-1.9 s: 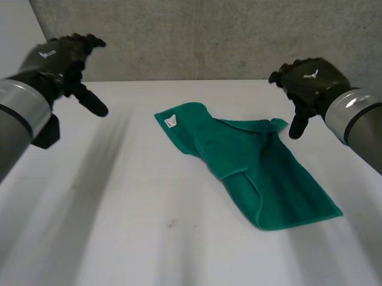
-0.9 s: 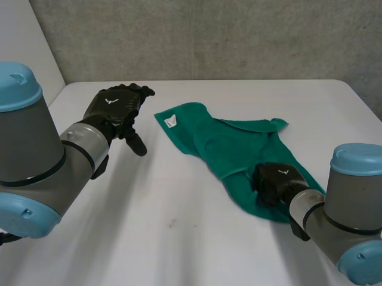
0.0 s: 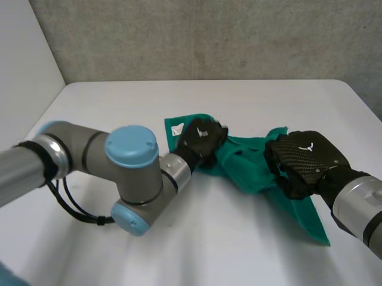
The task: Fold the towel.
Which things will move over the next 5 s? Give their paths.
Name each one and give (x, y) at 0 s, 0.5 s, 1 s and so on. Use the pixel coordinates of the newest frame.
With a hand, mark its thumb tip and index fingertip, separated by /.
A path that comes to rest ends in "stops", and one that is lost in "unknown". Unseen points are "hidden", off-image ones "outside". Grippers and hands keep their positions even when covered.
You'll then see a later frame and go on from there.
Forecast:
green towel: (248, 164) (206, 185) (197, 184) (196, 183) (197, 179) (210, 178) (209, 158) (199, 124) (202, 135) (201, 164) (200, 163)
left robot hand: (210, 164)/(226, 134) (168, 162)/(178, 140) (136, 166)/(142, 137) (128, 170)/(139, 124) (132, 174)/(142, 130) (153, 179)/(157, 152) (155, 154)/(155, 138) (135, 109)/(135, 94) (128, 132)/(136, 108) (128, 173)/(139, 144) (122, 169)/(124, 150)
right robot hand: (285, 189)/(274, 172) (270, 167)/(265, 158) (252, 232)/(233, 184) (253, 237)/(236, 204) (257, 211)/(246, 191) (286, 193)/(276, 174) (308, 156)/(298, 140) (313, 113)/(304, 98) (308, 131)/(298, 115) (300, 171)/(289, 154) (301, 175)/(289, 158)

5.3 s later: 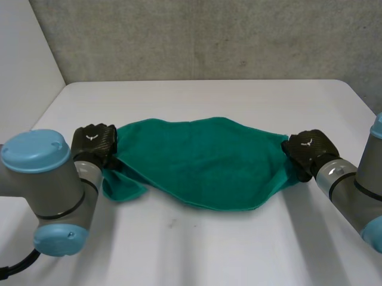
green towel: (200, 163) (197, 158) (194, 154) (191, 150) (196, 150) (203, 161) (206, 165) (206, 164) (206, 163) (207, 163) (204, 165)
left robot hand: (119, 167)/(115, 154) (116, 174)/(114, 159) (112, 180)/(113, 164) (108, 187)/(112, 170) (85, 188)/(90, 173) (75, 208)/(93, 169) (77, 212)/(100, 165) (88, 205)/(109, 163) (92, 192)/(108, 160) (94, 185)/(107, 162) (90, 180)/(103, 158)
right robot hand: (301, 178)/(289, 160) (302, 178)/(291, 160) (303, 178)/(293, 161) (304, 178)/(295, 162) (326, 184)/(317, 167) (337, 196)/(318, 172) (339, 197)/(318, 172) (334, 192)/(318, 168) (334, 192)/(317, 169) (333, 192)/(316, 169) (331, 185)/(315, 163)

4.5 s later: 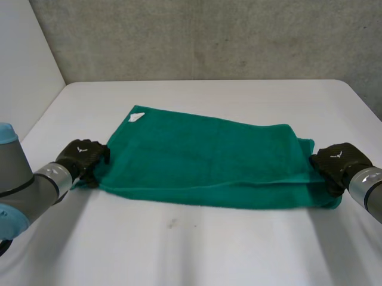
green towel: (207, 163) (204, 165) (201, 167) (198, 169) (203, 158) (202, 153) (215, 154) (236, 157) (228, 160) (221, 163) (220, 163)
left robot hand: (94, 185)/(107, 162) (90, 180)/(103, 158) (86, 175)/(99, 154) (82, 170)/(95, 150) (104, 145)/(118, 119) (107, 144)/(126, 102) (96, 151)/(114, 105) (105, 155)/(123, 107) (127, 150)/(146, 99) (150, 145)/(169, 90) (135, 149)/(153, 94)
right robot hand: (333, 192)/(316, 169) (331, 185)/(315, 163) (328, 179)/(313, 157) (326, 172)/(311, 151) (307, 146)/(297, 120) (307, 155)/(297, 115) (333, 167)/(321, 134) (356, 162)/(346, 143) (327, 171)/(317, 155) (298, 181)/(289, 166) (236, 175)/(224, 142)

